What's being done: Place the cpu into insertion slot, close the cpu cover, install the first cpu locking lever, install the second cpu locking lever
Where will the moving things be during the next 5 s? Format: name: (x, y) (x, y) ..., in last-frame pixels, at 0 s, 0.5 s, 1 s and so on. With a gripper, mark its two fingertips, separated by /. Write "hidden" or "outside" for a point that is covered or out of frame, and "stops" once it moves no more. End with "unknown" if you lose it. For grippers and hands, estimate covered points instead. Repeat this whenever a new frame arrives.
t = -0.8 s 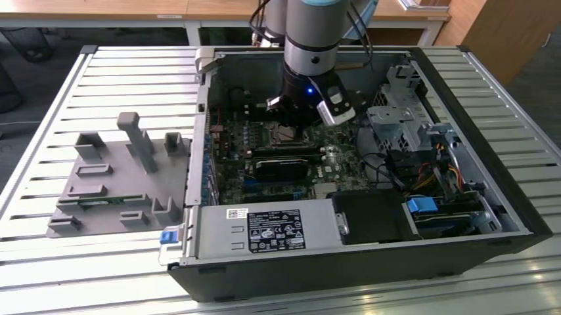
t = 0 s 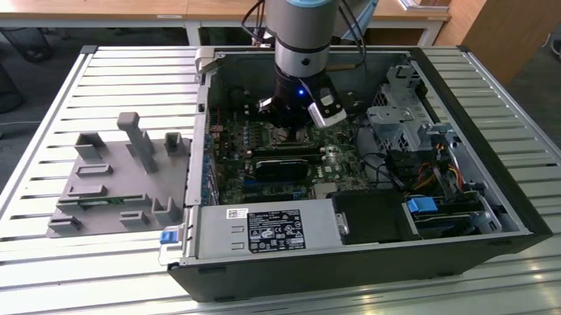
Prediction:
gripper: (291, 139)/(291, 139) (289, 141)/(289, 141) (288, 140)/(288, 140) (286, 140)/(286, 140) (284, 142)/(284, 142) (282, 143)/(282, 143) (279, 145)/(279, 145) (279, 146)/(278, 146) stops

